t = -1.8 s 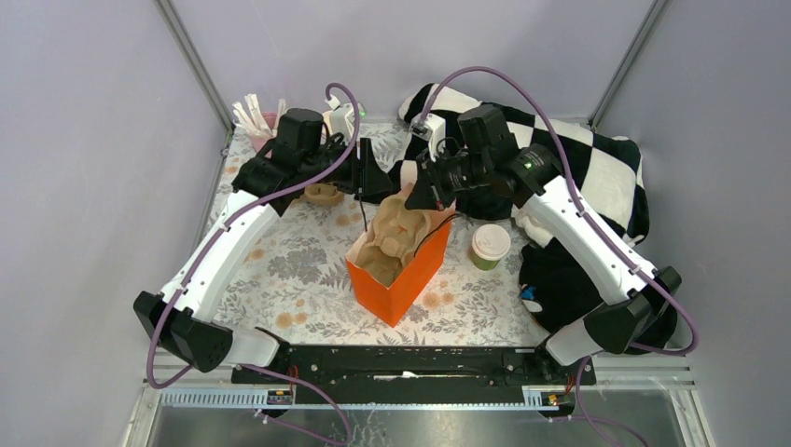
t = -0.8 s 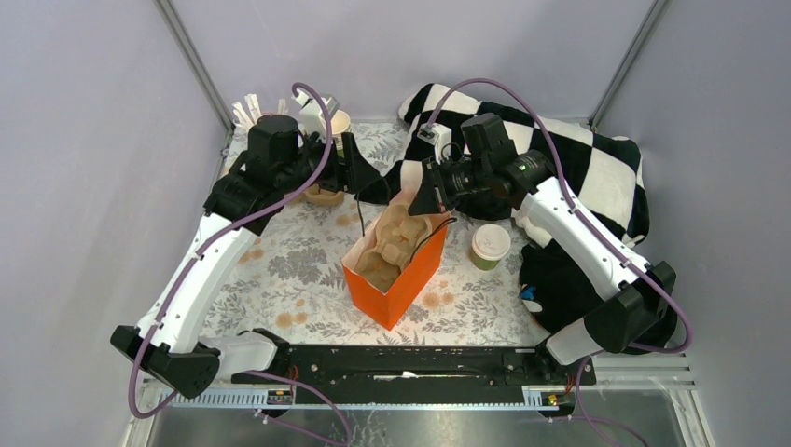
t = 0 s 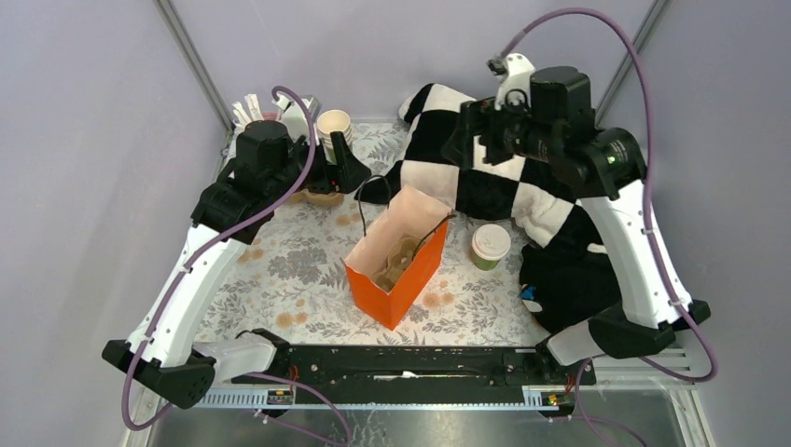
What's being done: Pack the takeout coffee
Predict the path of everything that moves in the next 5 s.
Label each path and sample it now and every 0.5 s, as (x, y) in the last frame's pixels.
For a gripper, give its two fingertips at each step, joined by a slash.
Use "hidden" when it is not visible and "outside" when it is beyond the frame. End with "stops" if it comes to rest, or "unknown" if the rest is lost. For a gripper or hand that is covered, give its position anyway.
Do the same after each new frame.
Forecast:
orange paper bag: (397, 258) (397, 258) (397, 258) (397, 258) (397, 258) (397, 258) (397, 258) (397, 258) (393, 248) (390, 235) (388, 223)
robot's left gripper: (341, 169)/(370, 170) (340, 194)/(369, 193) (343, 194)/(372, 192) (342, 198)/(371, 196) (341, 201)/(370, 198) (339, 203)/(369, 200) (340, 203)/(369, 200) (347, 200)/(369, 199) (368, 168)/(368, 168) (342, 153)/(372, 152) (306, 215)/(337, 204)
robot's right gripper: (442, 150)/(476, 139) (485, 207)/(524, 203) (474, 238)/(508, 232) (475, 240)/(507, 232) stops

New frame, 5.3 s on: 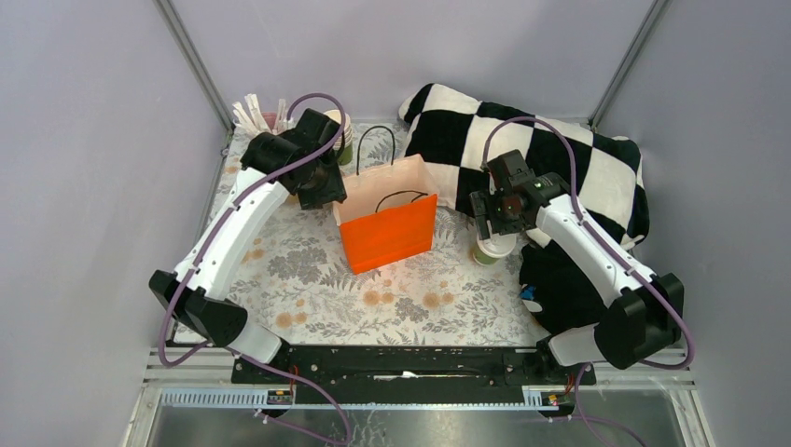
orange paper bag: (386, 215) (381, 213) (376, 210) (359, 215) (350, 217) (352, 215) (351, 215) (351, 216) (353, 214) stops
brown cardboard cup carrier: hidden hidden (374, 217) (359, 215) (348, 212) stops
green paper coffee cup: (491, 247) (477, 232) (463, 217) (445, 214) (419, 224) (384, 236) (373, 227) (361, 222) hidden hidden hidden
white plastic cup lid: (497, 240) (485, 227) (473, 215) (461, 212) (439, 220) (402, 231) (387, 226) hidden hidden hidden hidden
robot's left gripper: (323, 205)/(340, 200) (332, 201)/(332, 201) (330, 186)/(330, 186) (317, 185)/(317, 185) (311, 180)/(311, 180) (311, 183)/(311, 183) (312, 183)/(312, 183) (318, 179)/(318, 179) (321, 177)/(321, 177) (322, 178)/(322, 178) (320, 188)/(320, 188)
robot's right gripper: (482, 236)/(512, 230) (485, 229)/(514, 220) (474, 209)/(502, 192) (453, 213)/(475, 186) (440, 230)/(458, 199) (400, 243)/(415, 207) (379, 235)/(394, 200) (367, 234)/(381, 201) (364, 237)/(378, 205) (361, 236)/(374, 204) (356, 238)/(367, 207)

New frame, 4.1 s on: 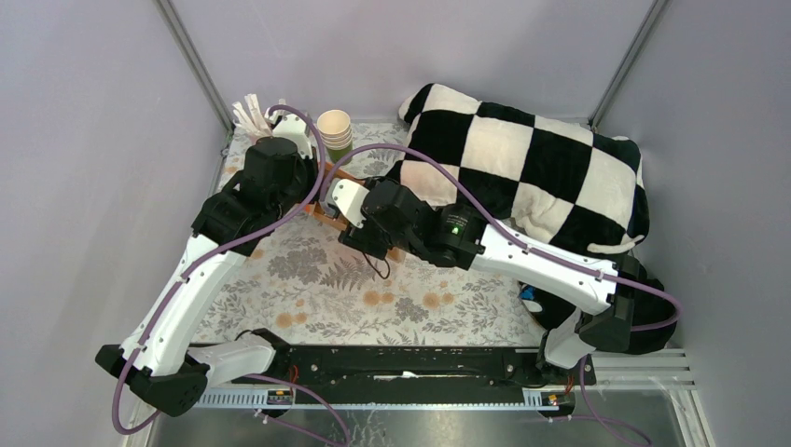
green paper coffee cup: hidden hidden hidden hidden hidden hidden hidden hidden (379, 209) (376, 210) (359, 212)
white plastic cup lid: hidden hidden hidden hidden hidden hidden hidden (367, 229) (368, 246) hidden (492, 282)
robot's left gripper: (321, 177)/(321, 177) (322, 180)/(322, 180) (319, 191)/(319, 191) (315, 201)/(315, 201) (316, 200)/(316, 200) (316, 211)/(316, 211) (317, 213)/(317, 213) (317, 212)/(317, 212) (319, 216)/(319, 216) (316, 216)/(316, 216) (313, 229)/(313, 229)
robot's right gripper: (364, 235)/(378, 203) (361, 237)/(374, 206) (357, 239)/(367, 207) (355, 242)/(363, 211) (360, 238)/(368, 207) (366, 231)/(376, 201) (365, 233)/(377, 203) (362, 225)/(380, 195) (382, 264)/(398, 236) (465, 229)/(496, 222) (476, 277)/(510, 272)

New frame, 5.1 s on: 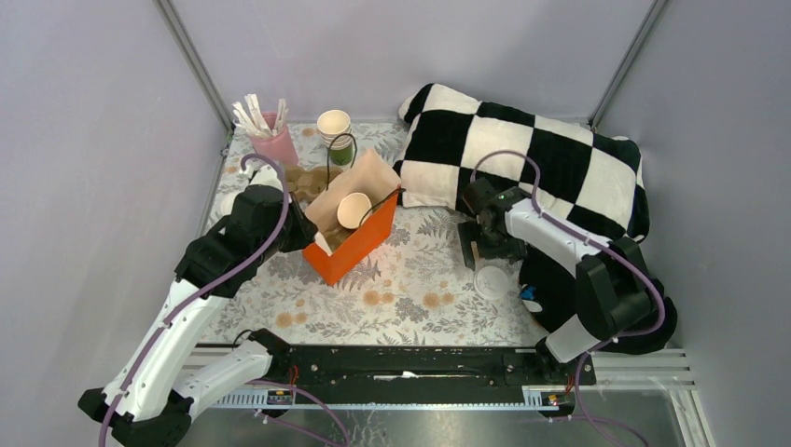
orange paper bag: (352, 219) (358, 215) (356, 218) (355, 218) (360, 217) (360, 215) (360, 214) (360, 212) (357, 217) (350, 217) (338, 213)
brown cardboard cup carrier: (350, 228) (356, 223) (355, 225) (355, 225) (357, 225) (357, 226) (356, 227) (355, 227) (353, 225) (345, 223) (337, 219)
green paper coffee cup: (355, 212) (362, 209) (362, 208) (362, 211) (366, 222) (365, 224) (364, 226) (360, 227) (358, 210) (434, 191) (457, 226)
robot's left gripper: (316, 227)/(316, 227) (317, 224)/(317, 224) (318, 223)/(318, 223) (313, 217)/(313, 217) (314, 215)/(314, 215) (314, 220)/(314, 220) (315, 221)/(315, 221) (311, 222)/(311, 222) (300, 221)/(300, 221) (290, 220)/(290, 220) (279, 222)/(280, 221)
robot's right gripper: (474, 267)/(509, 261) (387, 171)/(403, 158) (371, 189)/(381, 180) (375, 211)/(386, 198) (376, 213)/(394, 189) (365, 227)/(385, 198) (367, 217)/(382, 198) (371, 207)/(372, 205) (370, 194)/(372, 193) (424, 160)/(427, 159) (459, 235)/(461, 234)

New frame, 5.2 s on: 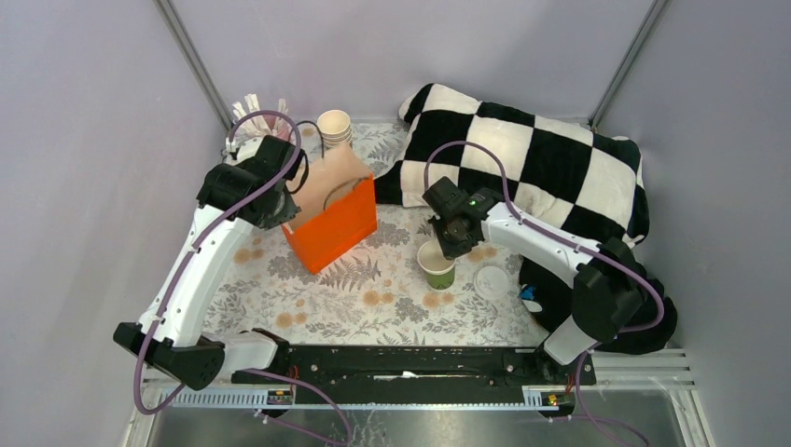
white plastic cup lid: (492, 282) (492, 282) (492, 282) (492, 282) (492, 282) (492, 282) (493, 282) (460, 252) (438, 257) (435, 262) (435, 264)
robot's left gripper: (279, 218)/(281, 217) (268, 214)/(284, 208) (255, 176)/(293, 163) (338, 176)/(370, 180) (367, 194)/(398, 206) (369, 197)/(400, 209) (369, 198)/(400, 210) (365, 200)/(398, 211) stops
robot's right gripper: (450, 256)/(452, 256) (438, 265)/(456, 259) (483, 222)/(521, 224) (480, 279)/(515, 281) (475, 278)/(509, 277) (477, 280)/(508, 279) (476, 281)/(507, 279) (450, 243)/(480, 239) (420, 261)/(449, 251) stops

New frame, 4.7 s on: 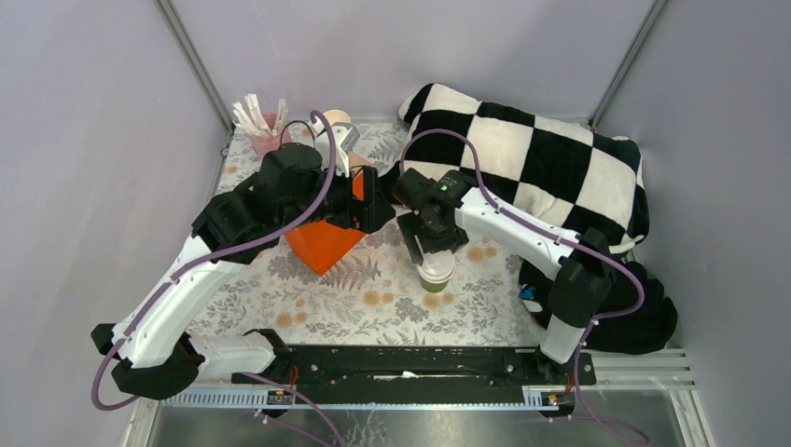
robot's left gripper: (362, 202)/(395, 212) (362, 202)/(395, 212) (361, 202)/(395, 212) (361, 202)/(395, 212) (361, 202)/(394, 212) (361, 202)/(394, 212) (361, 203)/(395, 213) (369, 208)/(401, 218) (406, 269)/(437, 274) (403, 271)/(425, 266) (407, 267)/(428, 259)
robot's right gripper: (421, 262)/(451, 251) (420, 264)/(450, 253) (421, 263)/(450, 251) (420, 263)/(450, 252) (420, 264)/(450, 252) (420, 265)/(451, 253) (418, 266)/(451, 254) (423, 256)/(459, 246) (456, 261)/(480, 272) (445, 261)/(460, 272) (443, 266)/(456, 276)

